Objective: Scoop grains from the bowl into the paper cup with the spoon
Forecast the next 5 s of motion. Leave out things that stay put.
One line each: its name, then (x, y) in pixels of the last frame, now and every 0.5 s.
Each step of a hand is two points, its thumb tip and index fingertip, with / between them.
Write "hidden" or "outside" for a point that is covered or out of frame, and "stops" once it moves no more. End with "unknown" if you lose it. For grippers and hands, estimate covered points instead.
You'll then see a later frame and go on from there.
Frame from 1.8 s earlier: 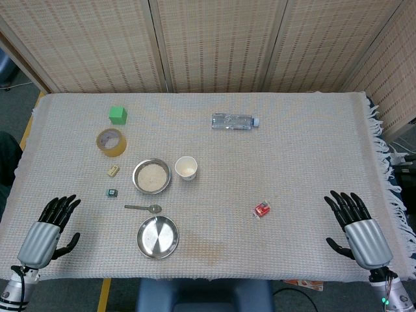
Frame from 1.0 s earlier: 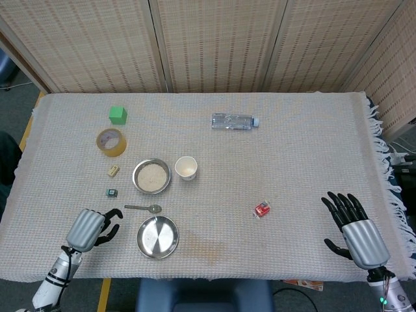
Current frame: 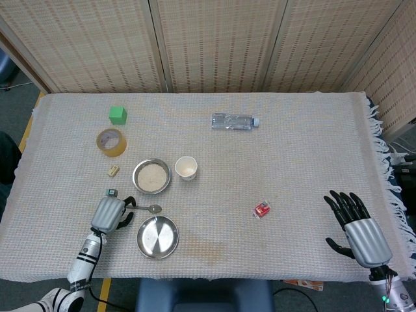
metal spoon: (145, 208) (145, 208) (145, 208) (144, 209) (143, 209) (141, 208) (136, 198) (133, 177) (130, 170) (133, 170) (137, 173)
left robot hand: (133, 213)/(135, 205) (136, 211)/(138, 202) (136, 210)/(137, 204) (136, 209)/(136, 205) (134, 210)/(135, 205) (131, 209)/(132, 204) (125, 198)/(125, 193) (121, 178)/(122, 170) (127, 171)/(128, 161) (131, 171)/(133, 164) (135, 174)/(139, 168)
right robot hand: (326, 239)/(324, 196) (328, 238)/(326, 196) (328, 238)/(326, 196) (328, 238)/(326, 196) (327, 239)/(325, 197) (326, 239)/(324, 197) (326, 240)/(323, 199) (326, 240)/(323, 199) (326, 243)/(322, 200) (325, 247)/(320, 205) (325, 247)/(320, 205)

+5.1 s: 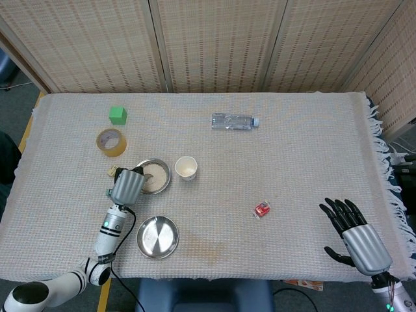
metal spoon: (138, 174) (135, 175) (134, 174) (136, 175) (146, 169) (160, 162) (170, 161) (172, 160) (176, 162) (175, 160) (178, 166)
left robot hand: (136, 174)/(140, 168) (133, 175)/(136, 167) (127, 175)/(127, 166) (125, 175)/(125, 170) (135, 169)/(135, 164) (149, 163)/(150, 158) (161, 161)/(163, 150) (168, 161)/(174, 152) (173, 162)/(178, 156) (172, 161)/(177, 154) (168, 163)/(173, 156)

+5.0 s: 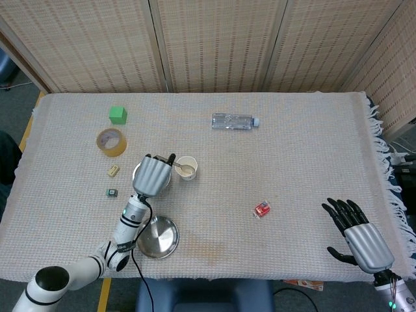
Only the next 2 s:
metal spoon: (178, 166) (174, 228) (171, 238) (167, 237) (164, 235)
left robot hand: (168, 163)/(173, 156) (162, 225)/(164, 218) (161, 235)/(163, 229) (157, 234)/(159, 228) (152, 232)/(162, 212)

